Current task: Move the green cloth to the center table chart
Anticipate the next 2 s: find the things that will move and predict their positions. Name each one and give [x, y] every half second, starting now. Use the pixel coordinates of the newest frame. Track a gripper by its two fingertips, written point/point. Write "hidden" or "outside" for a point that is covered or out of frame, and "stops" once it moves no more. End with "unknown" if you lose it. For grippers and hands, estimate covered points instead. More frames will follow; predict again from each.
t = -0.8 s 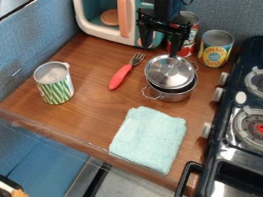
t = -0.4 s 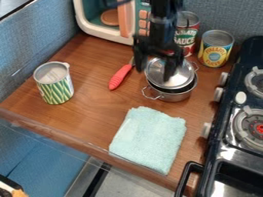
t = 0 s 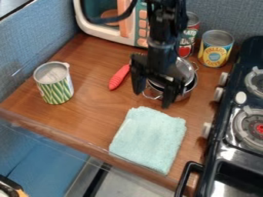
light green cloth: [148, 139] [148, 139] [147, 138] [124, 118] [103, 111]
black robot gripper: [137, 95]/[165, 108] [137, 114]/[163, 130] [137, 133]/[161, 151] [113, 116]/[136, 130] [93, 110]/[113, 123]

